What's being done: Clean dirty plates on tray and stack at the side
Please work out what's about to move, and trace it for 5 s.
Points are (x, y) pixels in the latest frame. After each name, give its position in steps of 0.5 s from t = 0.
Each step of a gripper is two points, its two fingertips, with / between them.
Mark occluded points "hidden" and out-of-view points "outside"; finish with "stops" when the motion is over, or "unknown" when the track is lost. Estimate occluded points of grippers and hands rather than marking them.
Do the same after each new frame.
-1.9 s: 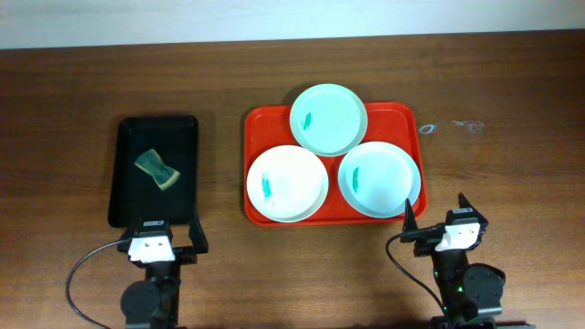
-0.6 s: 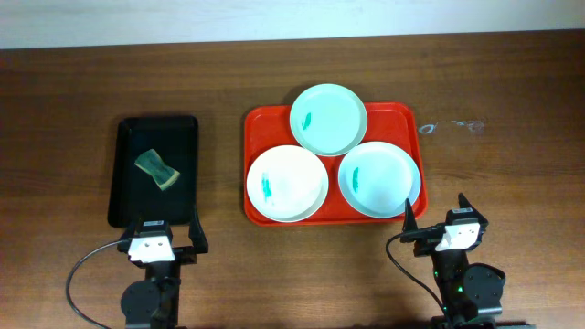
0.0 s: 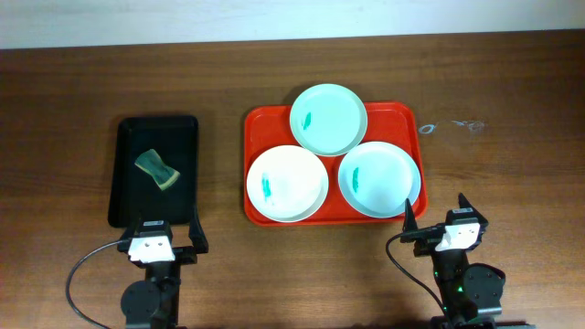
robot's left gripper: (143, 210)/(193, 206) (143, 210)/(193, 206) (164, 198)/(218, 227) (135, 126)/(194, 133) (116, 163)/(154, 136) (138, 171)/(160, 153) (138, 166)/(160, 147) (139, 172)/(160, 154) (159, 173)/(159, 173) (155, 194)/(176, 175) (148, 194)/(176, 170)

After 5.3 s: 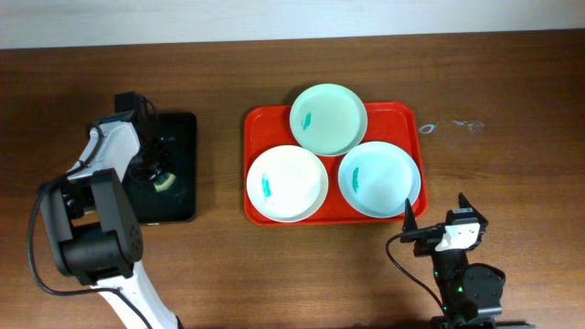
green and yellow sponge: (158, 174) (139, 153) (145, 156) (203, 158) (277, 174) (291, 186) stops
robot's left gripper: (156, 181)/(164, 174) (141, 161)/(141, 161) (149, 156)/(149, 156) (182, 136)/(182, 136) (290, 179)/(290, 179) (293, 183)/(297, 182) (242, 166)/(285, 152) (156, 191)/(204, 167) (157, 192)/(204, 168) (162, 191)/(209, 167) (163, 191)/(210, 167)
robot's right gripper: (409, 200)/(458, 195) (409, 200)/(458, 195) (409, 200)/(458, 195) (409, 200)/(458, 195) (409, 200)/(458, 195) (409, 200)/(458, 195) (409, 200)/(458, 195) (375, 221)/(413, 192) (437, 235)/(485, 196) (379, 171)/(397, 171) (324, 171)/(343, 168)

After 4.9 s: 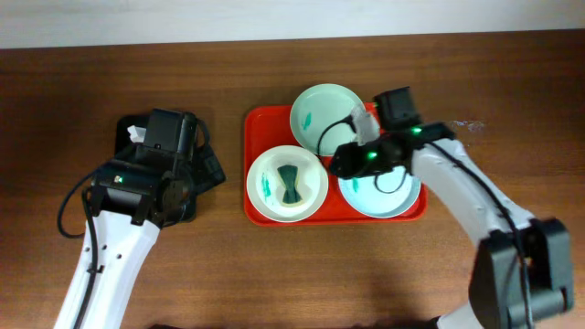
green and yellow sponge: (290, 185) (291, 185) (292, 185) (292, 185) (290, 186) (289, 187) (289, 188) (290, 189) (289, 184) (287, 168) (273, 177)
robot's left gripper: (163, 191)/(210, 167) (163, 192)/(210, 167) (168, 192)/(214, 168) (203, 181)/(218, 175) (239, 186)/(255, 181) (278, 183)/(293, 182) (281, 177)/(297, 174) (293, 186)/(301, 185) (264, 187)/(264, 187) (286, 166)/(286, 166) (263, 174)/(263, 174)
robot's right gripper: (329, 168)/(347, 166) (309, 179)/(326, 174) (312, 179)/(328, 174) (325, 175)/(327, 175) (322, 178)/(322, 178) (321, 178)/(321, 178) (331, 177)/(331, 177) stops

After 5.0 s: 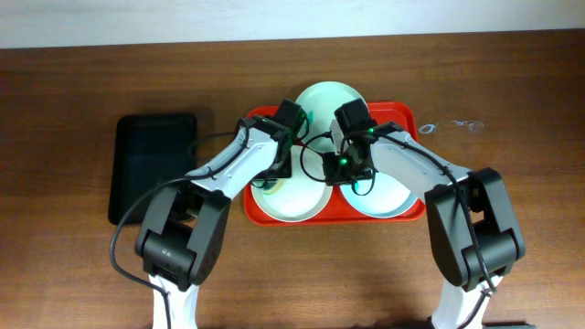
green and yellow sponge: (273, 177) (231, 158) (194, 155) (160, 162) (160, 162) (161, 161) (162, 161) stops
white plate: (292, 184) (304, 177) (312, 160) (317, 136) (316, 146) (403, 125) (433, 130) (462, 134) (468, 135) stops
robot's left gripper: (263, 174)/(263, 174) (241, 143)/(241, 143) (170, 155)/(170, 155) (155, 159)/(155, 159) (155, 158)/(155, 158) (156, 158)/(156, 158) (157, 158)/(157, 158) (158, 157)/(158, 157) stops
robot's right gripper: (330, 179)/(330, 179) (339, 179)/(339, 179) (338, 137)/(338, 137) (326, 121)/(326, 121) (355, 129)/(355, 129) (441, 134)/(441, 134) (511, 146)/(511, 146) (496, 143)/(509, 157) (430, 100)/(451, 108) (356, 115)/(381, 110) (359, 110)/(375, 108)

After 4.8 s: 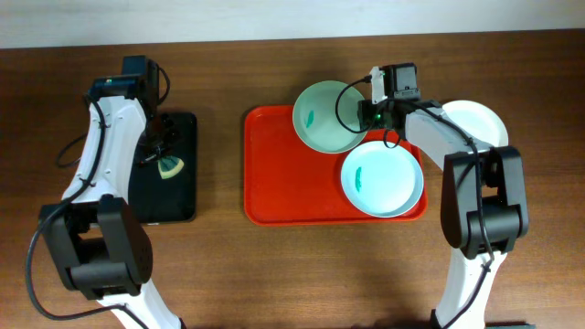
green and yellow sponge: (166, 161) (166, 161) (170, 160) (212, 158) (250, 157) (282, 157) (270, 157) (258, 156) (276, 158) (258, 155) (191, 137)
light green plate: (331, 117) (330, 117) (314, 132) (302, 150) (295, 161) (296, 160) (292, 160) (287, 160) (289, 159) (287, 160) (302, 156)
robot's left gripper: (162, 157)/(162, 157) (162, 157)/(162, 157) (167, 155)/(167, 155) (221, 151)/(221, 151) (248, 149)/(248, 149) (282, 151)/(282, 151) (285, 162)/(285, 162) (251, 161)/(251, 161) (278, 155)/(278, 155) (251, 155)/(251, 155) (183, 129)/(183, 129)
robot's right gripper: (360, 113)/(376, 111) (350, 109)/(365, 107) (349, 127)/(349, 127) (327, 148)/(336, 147) (329, 150)/(333, 150) (329, 152)/(330, 151) (326, 153)/(327, 153) (321, 155)/(323, 155) (323, 154)/(324, 154) (322, 152)/(322, 152) (337, 141)/(337, 140)

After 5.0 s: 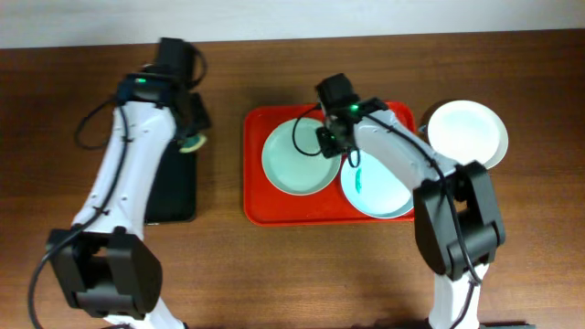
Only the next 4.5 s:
green and yellow sponge: (191, 137) (144, 143) (146, 143) (146, 143) (146, 142) (146, 142) (146, 142) (146, 142) (149, 141) (152, 140)
light green plate: (302, 156) (306, 115) (306, 121) (419, 107) (464, 132) (468, 134) stops
light blue plate: (382, 179) (382, 179) (382, 179) (382, 179) (382, 179) (382, 179) (382, 179) (382, 179) (374, 179) (366, 178)
robot's left gripper: (183, 129)/(183, 129) (138, 138)/(138, 138) (139, 138)/(139, 138) (139, 138)/(139, 138) (139, 137)/(139, 137) (139, 136)/(139, 136) (139, 136)/(139, 136) (139, 136)/(139, 136) (139, 136)/(139, 136) (148, 134)/(148, 134)
robot's right gripper: (337, 141)/(337, 140) (312, 94)/(312, 94) (331, 105)/(331, 105) (457, 119)/(457, 119) (493, 140)/(501, 149) (425, 109)/(449, 115) (379, 154)/(407, 145) (393, 178)/(421, 172) (387, 185)/(413, 183) (383, 174)/(401, 173)

